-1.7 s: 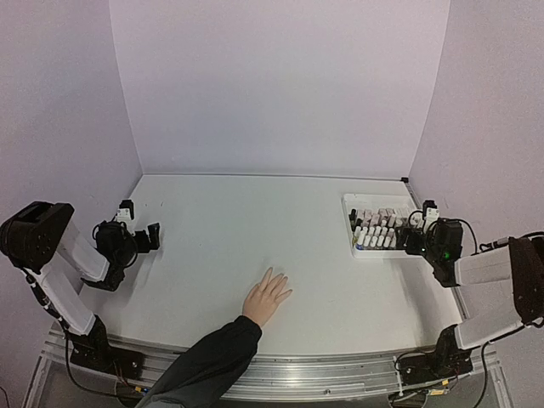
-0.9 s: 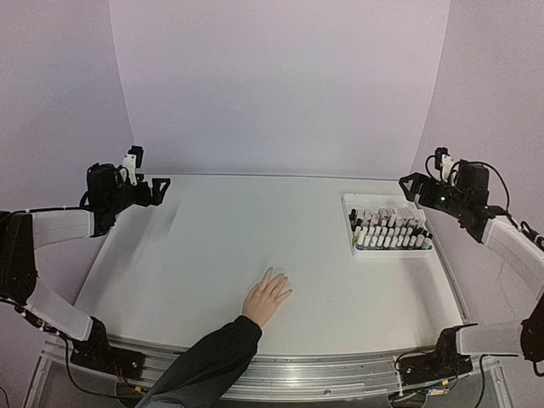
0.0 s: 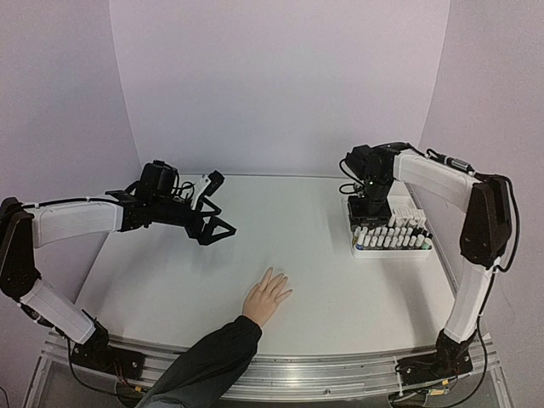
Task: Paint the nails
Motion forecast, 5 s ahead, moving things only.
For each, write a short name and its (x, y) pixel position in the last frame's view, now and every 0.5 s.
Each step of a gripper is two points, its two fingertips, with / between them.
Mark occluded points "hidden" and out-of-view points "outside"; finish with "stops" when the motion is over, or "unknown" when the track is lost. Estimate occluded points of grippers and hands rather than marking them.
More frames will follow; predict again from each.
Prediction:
blue nail polish bottle: (359, 247) (359, 247) (359, 247) (359, 247) (353, 232) (343, 209) (272, 195) (244, 193) (242, 193) (240, 196) (240, 198)
white cap with brush: (361, 238) (361, 238) (361, 238) (361, 237) (357, 222) (350, 199) (284, 187) (259, 185) (256, 185) (254, 188) (253, 190)
robot's left gripper: (220, 212)/(234, 232) (220, 212)/(234, 232) (220, 211)/(233, 232) (220, 210)/(233, 232) (221, 208)/(233, 231) (220, 193)/(234, 219) (242, 188)/(252, 224) (244, 185)/(252, 208) (245, 185)/(251, 202) (245, 193)/(249, 207) (244, 197)/(247, 209)
robot's right gripper: (353, 229)/(370, 228) (355, 233)/(369, 231) (356, 235)/(366, 233) (359, 235)/(363, 235) (360, 230)/(364, 229) (348, 195)/(352, 196) (274, 179)/(278, 181) (259, 180)/(263, 183) (256, 180)/(260, 183) (254, 183)/(258, 185) (254, 185)/(257, 187)

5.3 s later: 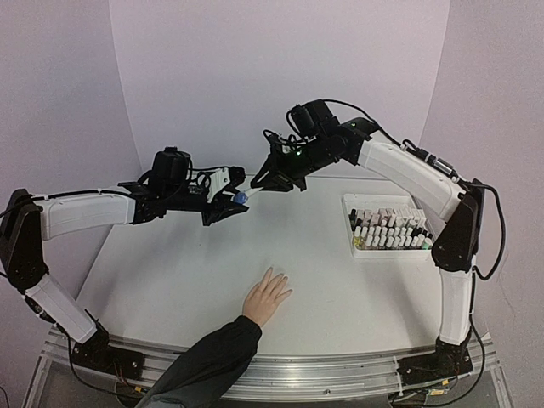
blue nail polish bottle: (240, 198) (238, 200) (236, 198) (234, 195) (231, 189) (232, 190) (232, 191) (231, 193) (232, 197) (234, 204) (237, 205)
white cap with brush: (253, 190) (252, 193) (251, 191) (250, 189) (246, 181) (246, 182) (247, 184) (247, 186) (249, 191) (250, 197) (252, 196)
robot's left gripper: (244, 198)/(247, 209) (242, 201)/(244, 212) (239, 211)/(240, 221) (240, 195)/(242, 206) (235, 185)/(238, 197) (235, 186)/(238, 198) (236, 188)/(239, 199) (235, 190)/(238, 202) (238, 197)/(240, 208) (242, 209)/(241, 219) (244, 210)/(244, 220)
robot's right gripper: (254, 186)/(257, 188) (251, 190)/(254, 191) (247, 199)/(249, 198) (239, 195)/(260, 193) (251, 171)/(270, 190) (243, 169)/(257, 186) (245, 183)/(251, 190) (244, 186)/(249, 192) (246, 192)/(248, 194) (249, 201)/(250, 200) (248, 206)/(251, 198)

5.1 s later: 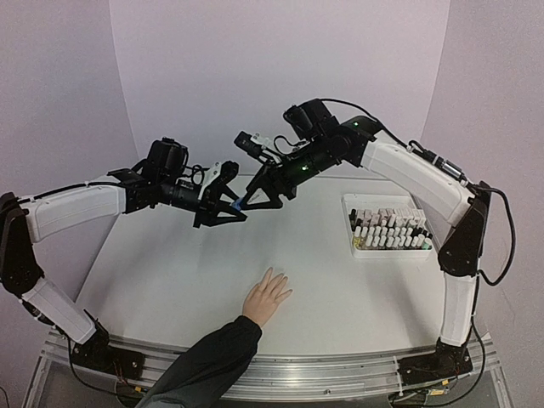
blue nail polish bottle: (237, 205) (238, 202) (235, 192) (236, 193) (236, 193) (237, 196) (239, 200) (240, 205) (241, 209) (241, 214) (241, 217)
white cap with brush: (252, 196) (251, 192) (249, 184) (250, 185) (251, 186) (252, 188) (254, 191) (255, 194) (256, 198) (257, 202) (260, 202)
robot's left gripper: (246, 207)/(245, 217) (243, 202)/(244, 213) (240, 191)/(243, 202) (240, 192)/(243, 203) (240, 192)/(243, 203) (241, 193)/(244, 204) (245, 200)/(247, 211) (248, 205)/(249, 216) (248, 205)/(249, 216) (248, 214)/(248, 226) (246, 218)/(246, 230)
robot's right gripper: (242, 206)/(250, 192) (246, 179)/(268, 184) (246, 175)/(263, 189) (245, 187)/(252, 192) (245, 187)/(253, 193) (247, 188)/(250, 191) (248, 193)/(251, 195) (253, 198)/(255, 198) (253, 198)/(256, 199) (251, 208)/(253, 206) (253, 209)/(255, 207)

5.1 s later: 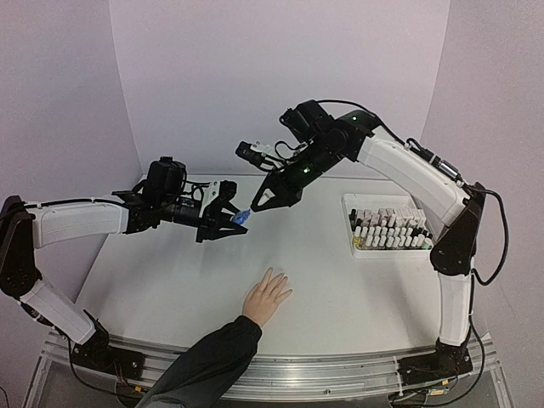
blue nail polish bottle: (241, 218) (241, 215) (241, 214) (241, 213) (241, 211) (241, 209) (241, 207) (240, 206) (239, 204) (238, 204) (235, 208)
white cap with brush: (260, 202) (264, 196) (269, 191) (270, 189) (269, 188) (268, 187) (267, 187) (268, 191) (269, 194) (272, 188) (274, 175)
robot's left gripper: (246, 219)/(246, 230) (245, 217)/(245, 228) (245, 218)/(245, 229) (246, 212)/(247, 223) (246, 210)/(247, 221) (246, 210)/(247, 221) (246, 210)/(247, 220) (245, 209)/(246, 220) (244, 208)/(246, 218) (243, 207)/(245, 218) (239, 209)/(242, 219)
robot's right gripper: (255, 207)/(256, 205) (256, 203)/(258, 201) (264, 197)/(266, 195) (261, 196)/(263, 194) (262, 193)/(264, 191) (261, 193)/(263, 191) (259, 192)/(261, 190) (259, 201)/(261, 199) (264, 200)/(265, 199) (268, 193)/(270, 191) (268, 179)/(270, 178)

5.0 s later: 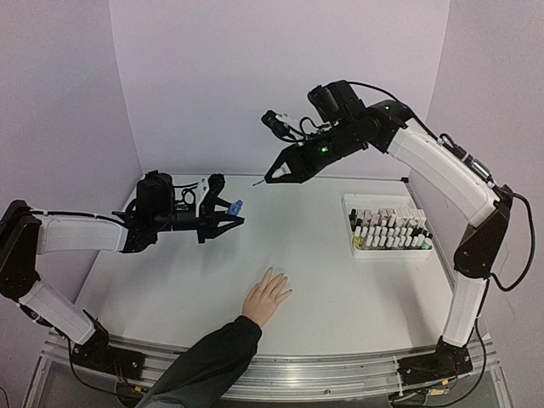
white cap with brush: (275, 174) (268, 182) (262, 190) (260, 193) (259, 196) (258, 198) (255, 201) (257, 195) (260, 195) (262, 198) (260, 201)
robot's right gripper: (268, 179)/(270, 178) (264, 180)/(267, 180) (255, 192)/(258, 192) (254, 198)/(257, 198) (254, 201)/(256, 200) (252, 203)/(254, 202) (249, 207)/(251, 206) (251, 202)/(254, 201) (257, 201)/(260, 200) stops

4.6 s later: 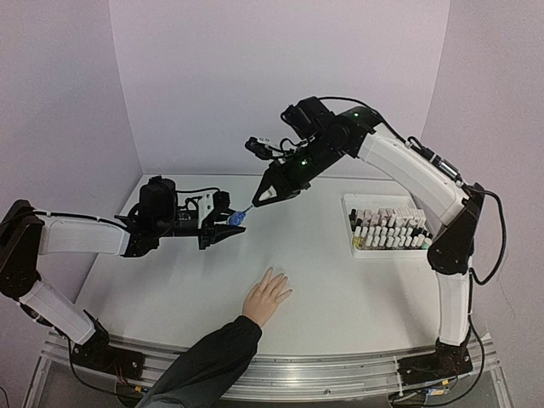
blue nail polish bottle: (236, 218) (236, 219) (236, 219) (237, 218) (237, 218) (237, 214) (236, 210) (236, 209) (237, 210) (236, 216) (276, 229)
white cap with brush: (261, 199) (259, 201) (257, 203) (255, 203) (251, 206) (250, 203) (249, 199) (249, 198) (248, 198) (247, 204) (283, 217)
robot's left gripper: (242, 217)/(243, 228) (242, 217)/(243, 228) (241, 218)/(243, 230) (242, 215)/(244, 227) (243, 216)/(245, 228) (243, 212)/(246, 223) (242, 206)/(245, 217) (242, 205)/(245, 216) (242, 207)/(245, 218) (241, 205)/(246, 221) (235, 207)/(245, 244)
robot's right gripper: (256, 203)/(259, 203) (255, 205)/(258, 204) (253, 208)/(255, 207) (251, 209)/(254, 208) (247, 213)/(249, 213) (237, 214)/(256, 213) (233, 205)/(250, 208) (231, 208)/(244, 212) (233, 213)/(241, 215) (235, 212)/(240, 214) (278, 231)/(284, 232)

